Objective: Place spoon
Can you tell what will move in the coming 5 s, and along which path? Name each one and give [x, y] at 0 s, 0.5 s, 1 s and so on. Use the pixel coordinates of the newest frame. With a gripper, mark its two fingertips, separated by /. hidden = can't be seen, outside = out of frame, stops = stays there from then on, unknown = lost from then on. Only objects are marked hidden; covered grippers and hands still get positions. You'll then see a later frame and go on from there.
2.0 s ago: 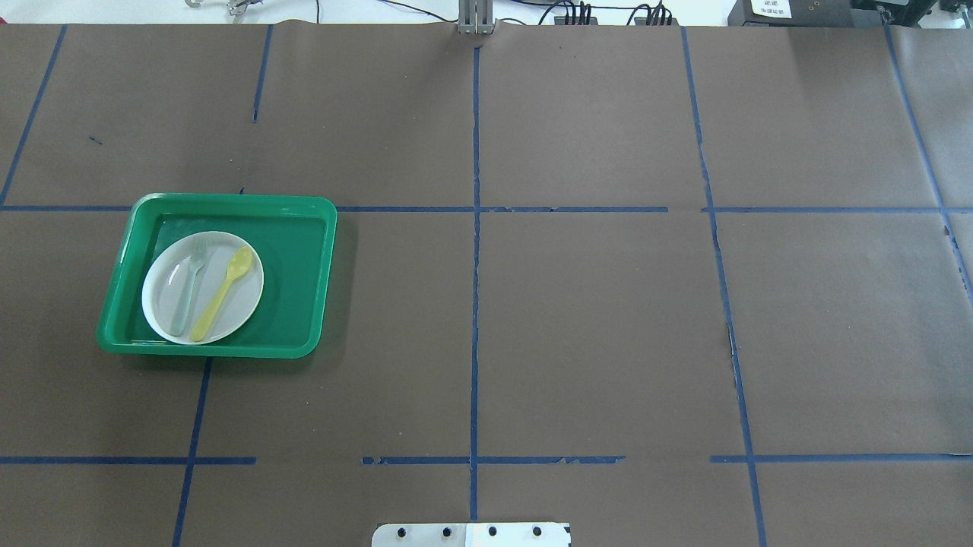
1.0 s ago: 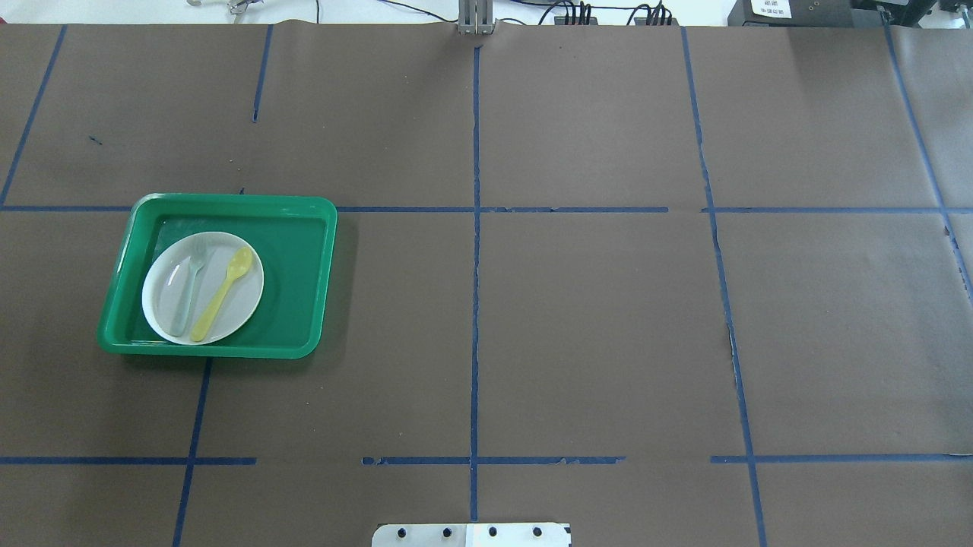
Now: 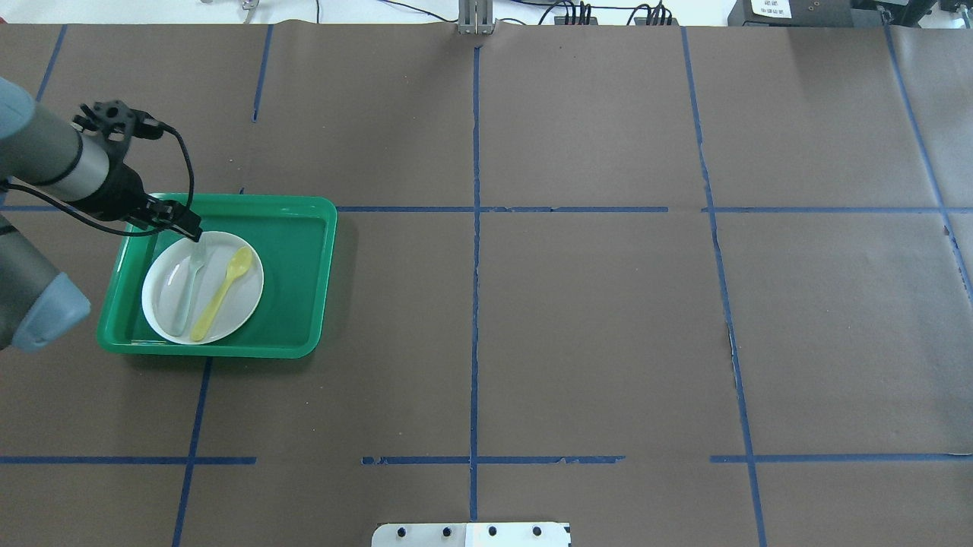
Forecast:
yellow plastic spoon: [223, 292] [223, 292] [223, 292] [223, 292] [223, 292] [223, 292] [223, 292] [231, 296] [243, 297] [276, 284] [290, 284]
robot's left gripper: [156, 228]/[203, 241] [189, 258]/[230, 272] [199, 270]/[236, 284] [201, 273]/[236, 286] [204, 276]/[233, 287] [210, 280]/[230, 288] [216, 285]/[229, 290] [219, 286]/[228, 289] [243, 293]/[251, 295] [274, 280]/[282, 280] [288, 282]/[296, 282]

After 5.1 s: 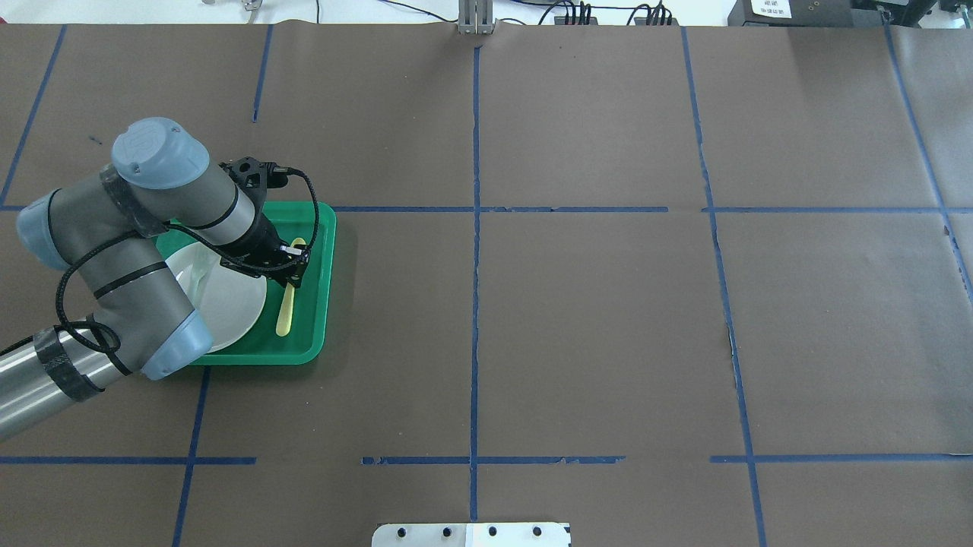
robot's left gripper: [288, 282]/[296, 282] [289, 285]/[297, 285] [289, 287]/[299, 287] [270, 263]/[303, 263] [174, 165]/[229, 161] outside/[52, 148] outside outside outside outside outside

